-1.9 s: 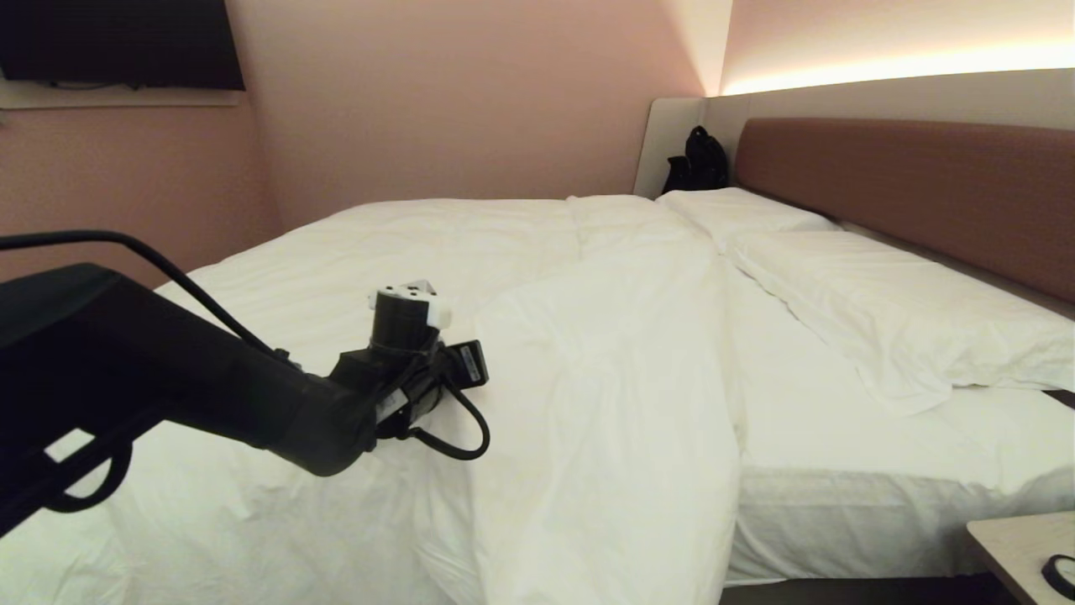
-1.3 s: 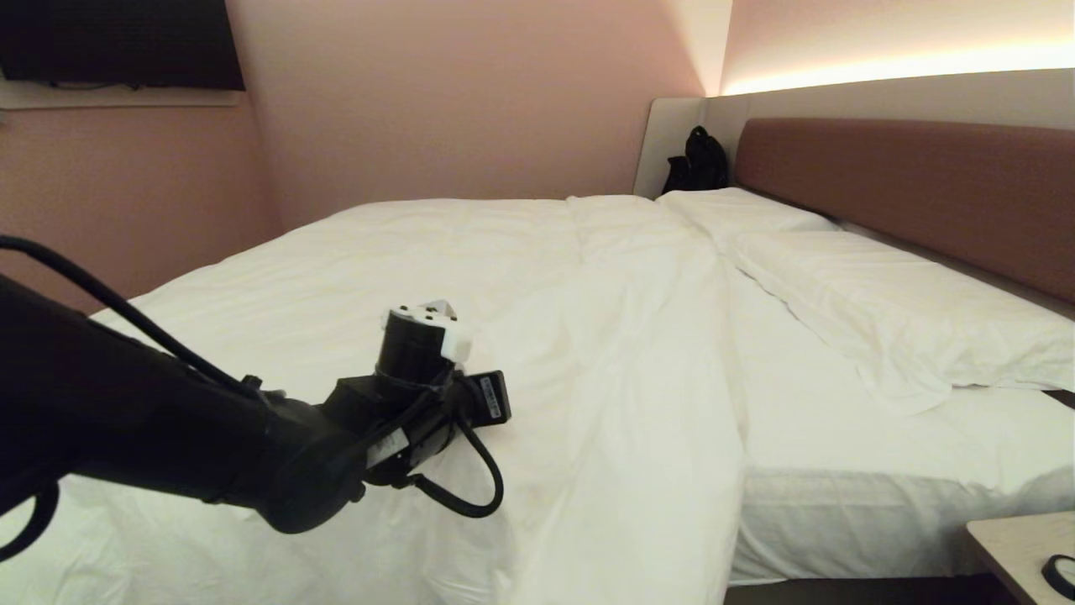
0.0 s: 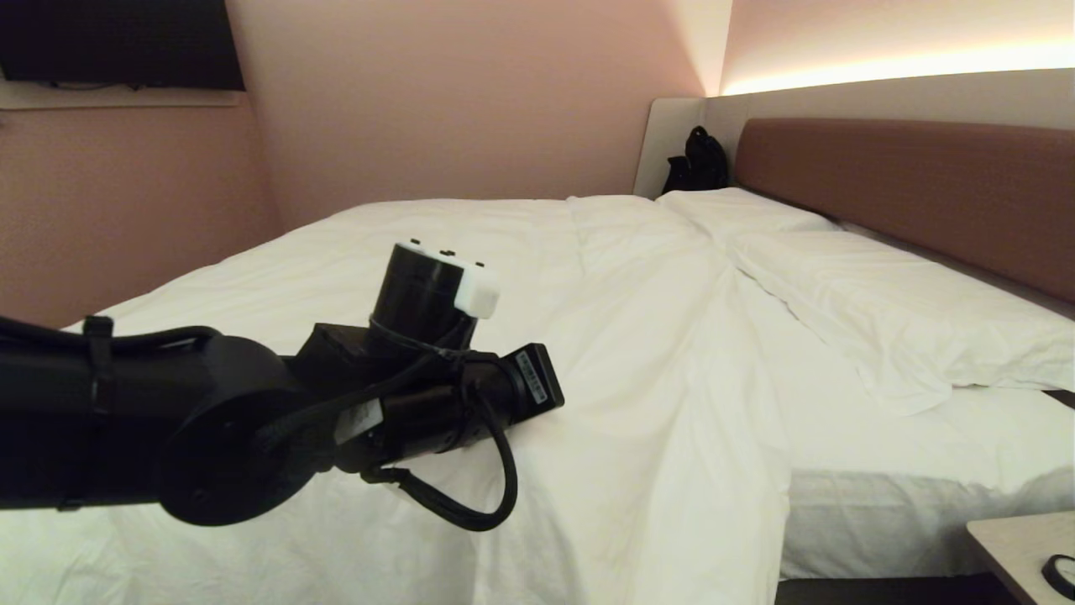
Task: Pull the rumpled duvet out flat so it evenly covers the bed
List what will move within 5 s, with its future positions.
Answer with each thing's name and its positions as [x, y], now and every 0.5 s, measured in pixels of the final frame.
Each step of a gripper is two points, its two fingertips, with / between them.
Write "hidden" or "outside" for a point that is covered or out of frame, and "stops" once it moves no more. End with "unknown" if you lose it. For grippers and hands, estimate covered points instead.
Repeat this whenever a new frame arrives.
robot's left gripper: [548, 387]/[552, 386] [571, 419]/[575, 418] [578, 437]/[581, 436] [582, 449]/[586, 447] [585, 454]/[588, 453] [560, 466]/[605, 451] [484, 452]/[554, 441] [399, 399]/[481, 389] [382, 377]/[425, 372] [374, 360]/[376, 359] [305, 319]/[307, 319]

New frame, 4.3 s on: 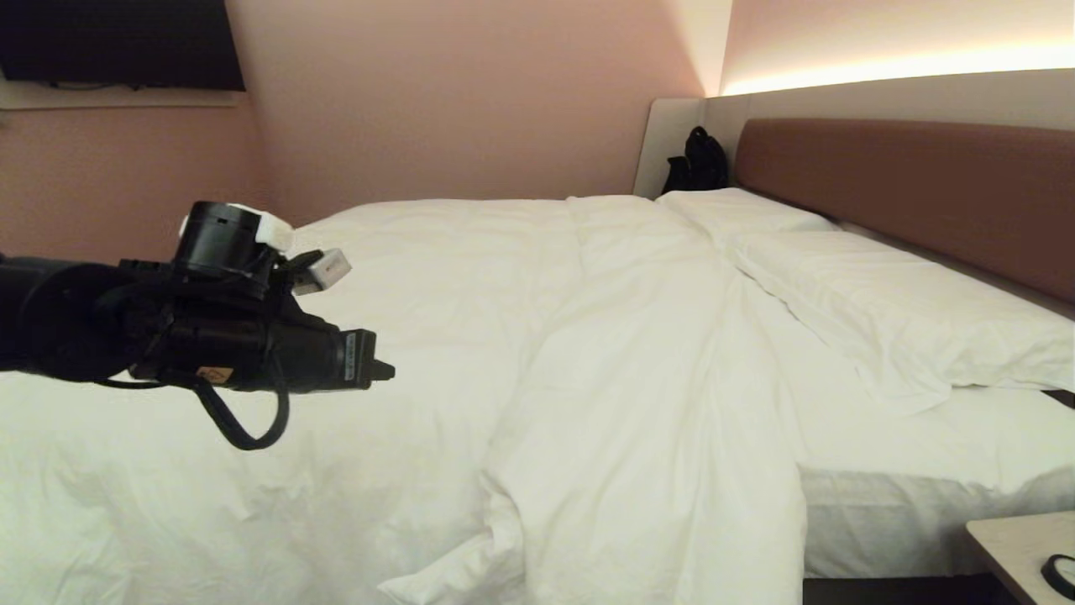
robot's left gripper: [385, 370]/[387, 369] [340, 335]/[342, 334] [174, 281]/[176, 280] outside outside outside outside outside outside outside outside

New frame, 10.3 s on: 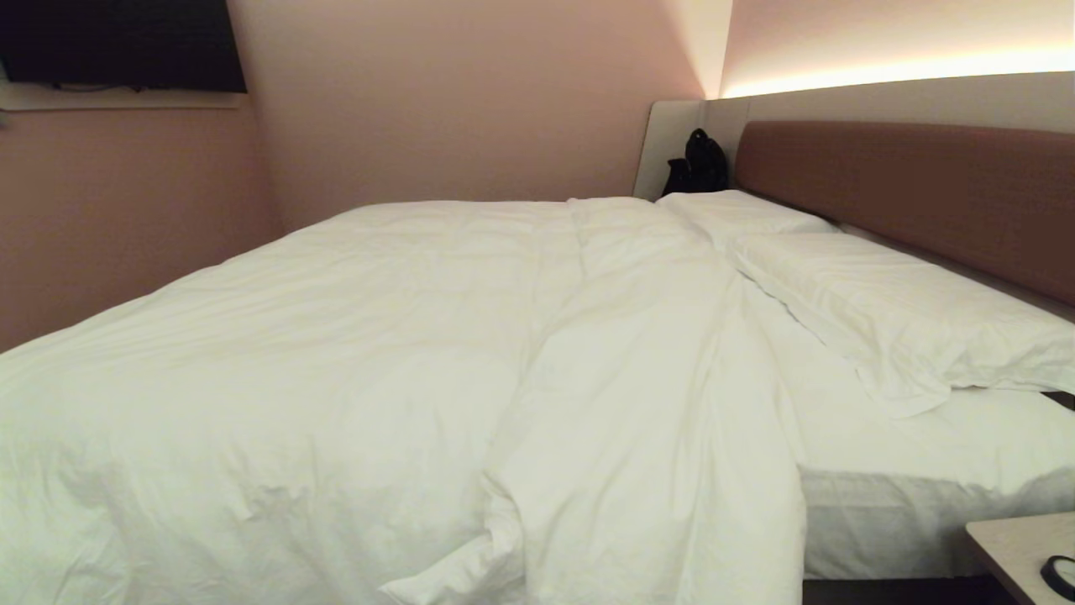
robot's right gripper: outside outside outside outside outside outside [883, 365]/[884, 365] [766, 409]/[767, 409] [761, 471]/[761, 471] [750, 488]/[750, 488] [740, 508]/[740, 508]

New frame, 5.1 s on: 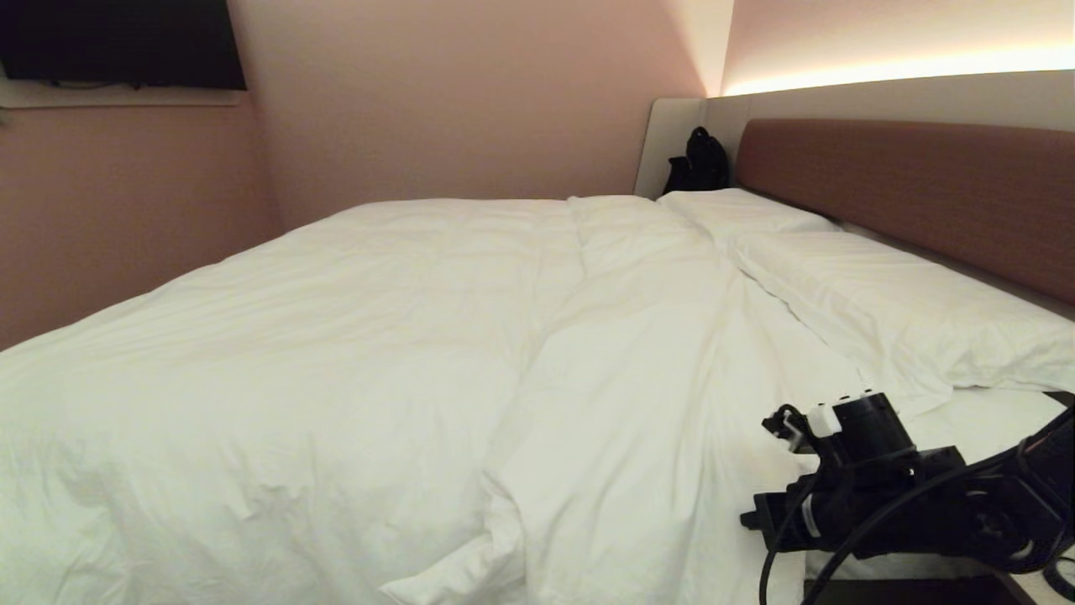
robot's right gripper: [739, 512]/[739, 512] [734, 509]/[734, 509] [707, 518]/[743, 512] [685, 545]/[745, 529] [687, 550]/[760, 532] [672, 524]/[745, 511] [681, 517]/[750, 502] [682, 522]/[750, 503] [700, 516]/[738, 505] [726, 514]/[726, 514] [767, 525]/[768, 525]

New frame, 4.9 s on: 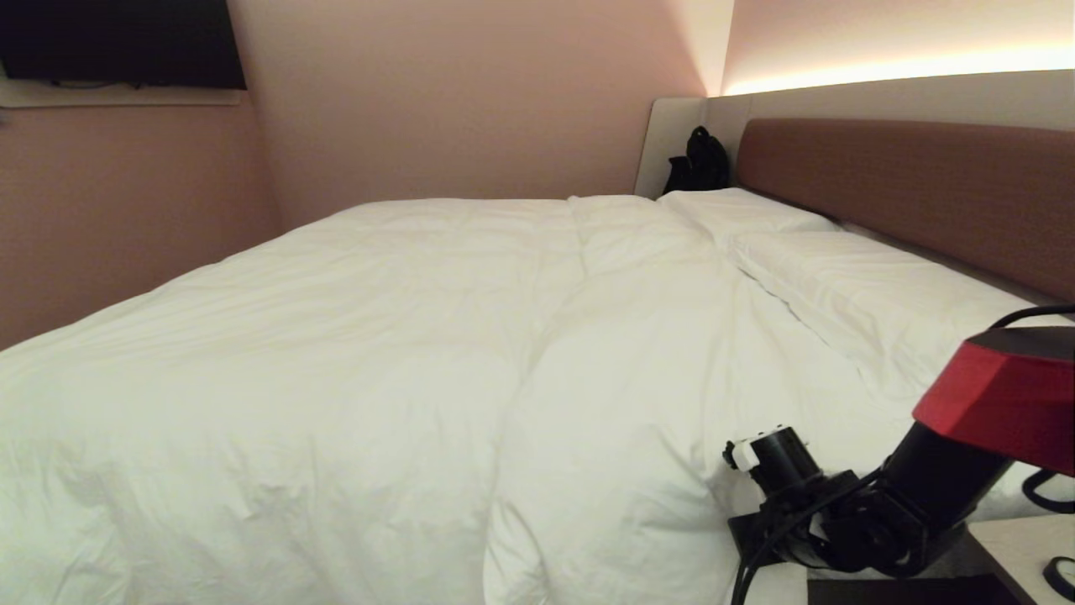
white duvet: [457, 405] [468, 407] [476, 409] stops
robot's right gripper: [751, 520]/[752, 520] [828, 552]/[829, 552] [885, 558]/[886, 558] [933, 552]/[933, 552] [1003, 575]/[1004, 576] [1023, 602]/[1024, 602] [958, 546]/[958, 546] [863, 471]/[863, 471] [843, 416]/[843, 416] [826, 408]/[857, 409] [800, 401]/[855, 400]

